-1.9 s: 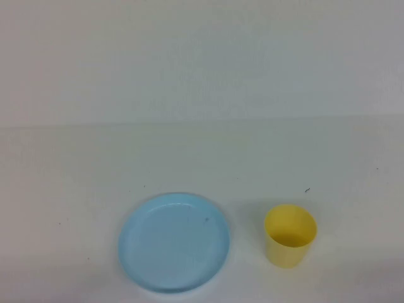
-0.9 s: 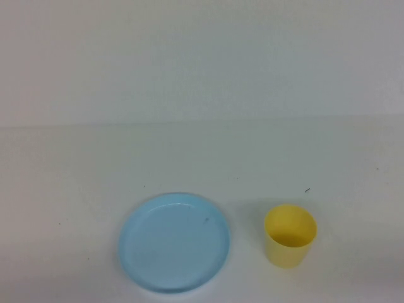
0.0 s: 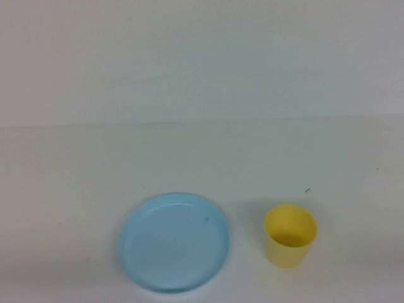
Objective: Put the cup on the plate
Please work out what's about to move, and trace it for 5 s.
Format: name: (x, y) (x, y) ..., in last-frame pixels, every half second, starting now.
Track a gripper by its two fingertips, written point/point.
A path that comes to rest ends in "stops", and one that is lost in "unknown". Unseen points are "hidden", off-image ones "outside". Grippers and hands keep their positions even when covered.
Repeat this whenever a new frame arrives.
light blue plate: (174, 243) (174, 243) (174, 243) (174, 243) (174, 243) (174, 243) (165, 256) (180, 253) (202, 245) (202, 254) (202, 254)
robot's left gripper: outside outside outside (10, 192)/(25, 194) (99, 206)/(125, 215) (107, 222)/(131, 229) (112, 248)/(126, 255) (142, 206)/(143, 206) (160, 226)/(162, 227) (151, 182)/(163, 190) (113, 100)/(113, 101)
robot's right gripper: outside outside outside outside outside outside outside outside outside outside (352, 229)/(352, 229)

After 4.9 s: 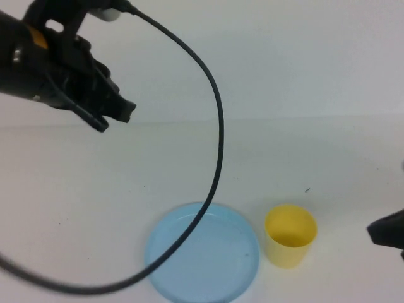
yellow cup: (290, 235) (290, 235) (290, 235) (290, 232) (251, 236) (212, 241) (211, 242) (208, 244) stops
robot's left gripper: (117, 95)/(117, 96) (47, 172)/(47, 172) (51, 187)/(51, 187) (34, 183)/(34, 183) outside outside outside outside outside outside outside
robot's right gripper: (378, 234)/(378, 234) (314, 199)/(318, 194) (290, 220)/(309, 204) (300, 229)/(302, 227) (240, 202)/(241, 200) (222, 225)/(223, 224) (219, 232)/(222, 229) (204, 224)/(224, 210) (239, 114)/(240, 113) (357, 166)/(357, 166) outside

